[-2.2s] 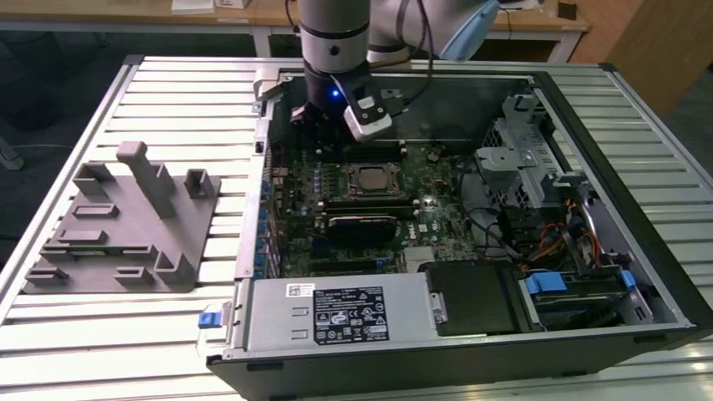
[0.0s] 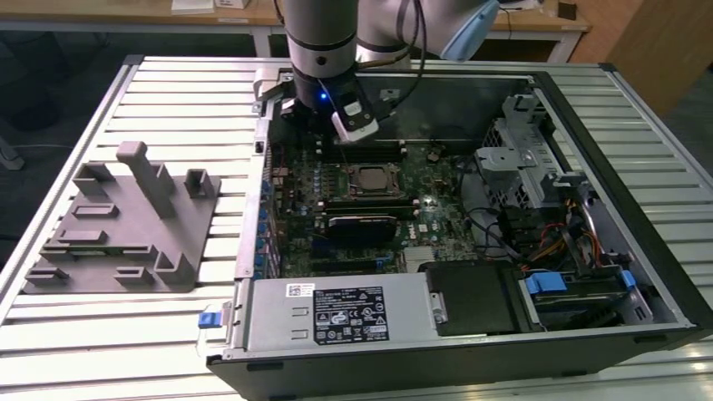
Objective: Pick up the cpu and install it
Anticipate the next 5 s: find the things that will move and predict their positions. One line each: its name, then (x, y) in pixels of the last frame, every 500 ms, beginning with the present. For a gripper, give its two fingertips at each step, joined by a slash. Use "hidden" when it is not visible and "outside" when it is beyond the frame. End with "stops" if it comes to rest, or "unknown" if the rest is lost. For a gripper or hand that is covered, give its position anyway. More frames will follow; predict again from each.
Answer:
metal CPU socket lever: (340, 150) (342, 149) (347, 149) (357, 150) (365, 156) stops
gripper: (329, 144)/(328, 144) (331, 144)/(330, 144) (337, 144)/(337, 144) (346, 144)/(346, 144) (355, 144)/(354, 144) (355, 144)/(355, 144) (357, 145)/(357, 145) (361, 146)/(361, 146) (364, 148)/(364, 148) (366, 151)/(365, 151) (367, 153)/(367, 153)

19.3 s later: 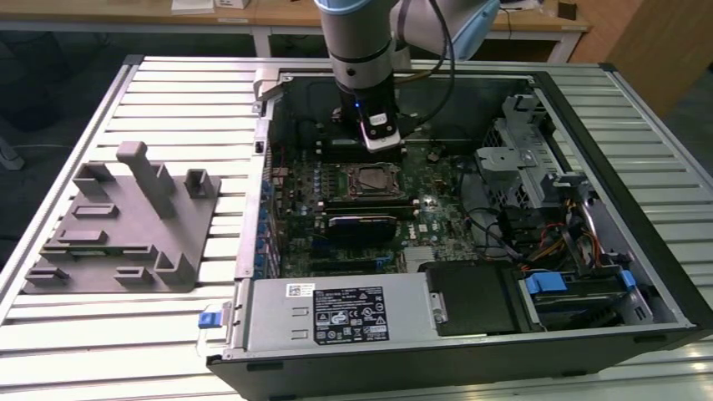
gripper: (376, 154)/(376, 154) (373, 156)/(373, 156) (371, 158)/(371, 158) (370, 163)/(370, 163) (369, 168)/(369, 168) stops

